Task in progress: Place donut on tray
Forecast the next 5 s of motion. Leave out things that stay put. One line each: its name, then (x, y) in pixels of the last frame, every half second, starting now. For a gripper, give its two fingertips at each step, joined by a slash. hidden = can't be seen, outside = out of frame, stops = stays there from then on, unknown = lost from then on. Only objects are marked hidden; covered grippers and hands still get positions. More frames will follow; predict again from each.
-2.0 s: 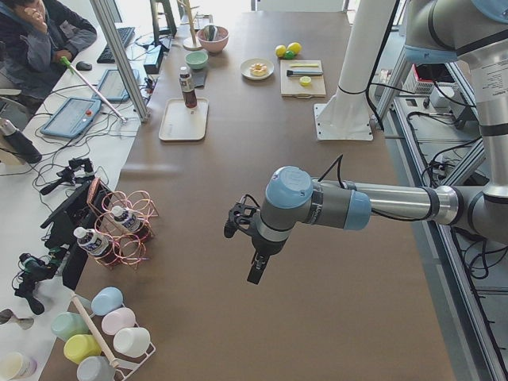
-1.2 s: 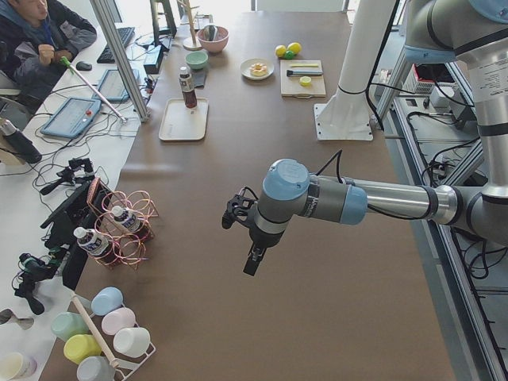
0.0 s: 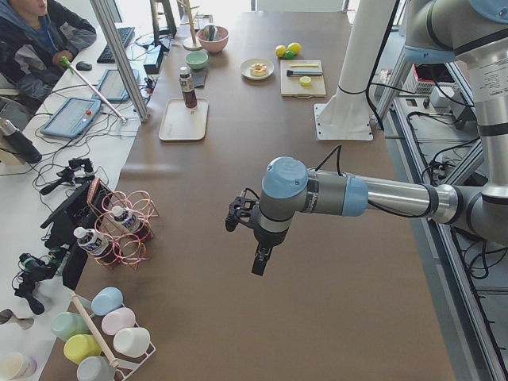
robot's left gripper: (257, 272)/(266, 244) (260, 273)/(268, 245) (261, 275)/(270, 247) (262, 275)/(270, 247) (265, 277)/(272, 248) (265, 277)/(273, 249) (265, 277)/(273, 249) (265, 277)/(272, 249) (264, 277)/(272, 248) (263, 276)/(271, 248) (254, 257)/(262, 229)
robot's right gripper: outside outside outside (263, 0)/outside (262, 11)/(261, 5) (259, 34)/(259, 29) (255, 52)/(256, 46) (253, 62)/(254, 57) (253, 63)/(254, 61) (253, 61)/(253, 61) (248, 63)/(248, 63)

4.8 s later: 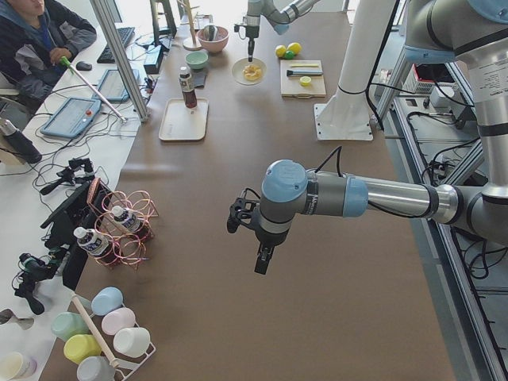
white plate: (248, 71) (248, 76) (248, 80) (248, 85) (247, 89) (247, 93) (247, 93) (247, 94) (248, 94) (210, 106) (198, 111)
yellow glazed donut: (252, 72) (251, 77) (249, 81) (248, 84) hidden hidden hidden hidden hidden (212, 107) hidden
robot's left gripper: (260, 270)/(268, 242) (238, 226)/(246, 200) (225, 169)/(232, 147) (237, 132)/(241, 113) (250, 120)/(252, 103) (254, 115)/(255, 99) (255, 113)/(255, 103) (255, 109)/(255, 108) (252, 110)/(252, 109) (222, 118)/(221, 118) (195, 129)/(194, 128)
robot's right gripper: (250, 62)/(250, 62) (248, 66)/(248, 66) (248, 74)/(248, 74) (249, 78)/(249, 78) (252, 80)/(253, 80) (255, 81)/(255, 80) (258, 82)/(258, 82) (260, 81)/(260, 81) (256, 77)/(260, 76) (256, 62)/(262, 60) (257, 47)/(260, 43)

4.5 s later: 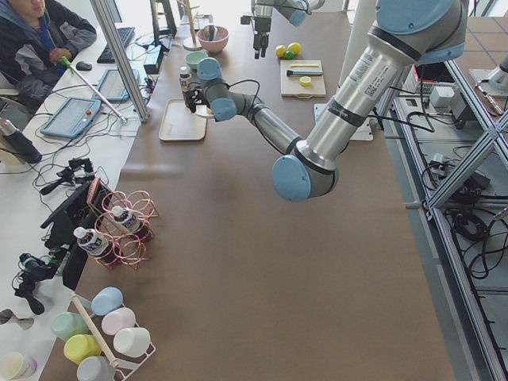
white plate: (208, 107) (197, 112) (186, 116) (179, 120) (180, 122) stops
yellow glazed donut: (212, 107) hidden hidden hidden hidden hidden (187, 123) stops
robot's left gripper: (219, 119)/(219, 118) (194, 129)/(194, 128) (188, 129)/(188, 128) (192, 132)/(191, 131) (193, 134)/(192, 134) (196, 136)/(191, 127) (206, 139)/(198, 122) (223, 168)/(219, 145) (234, 231)/(242, 207) (235, 273)/(250, 249) (241, 282)/(255, 257)
robot's right gripper: (256, 61)/(262, 59) (257, 46)/(260, 42) (262, 29)/(262, 26) (262, 25)/(262, 21) (263, 24)/(263, 20) (262, 24)/(262, 20) (262, 24)/(262, 20) (258, 18)/(258, 14) (258, 11)/(257, 5) (261, 6)/outside (263, 5)/outside

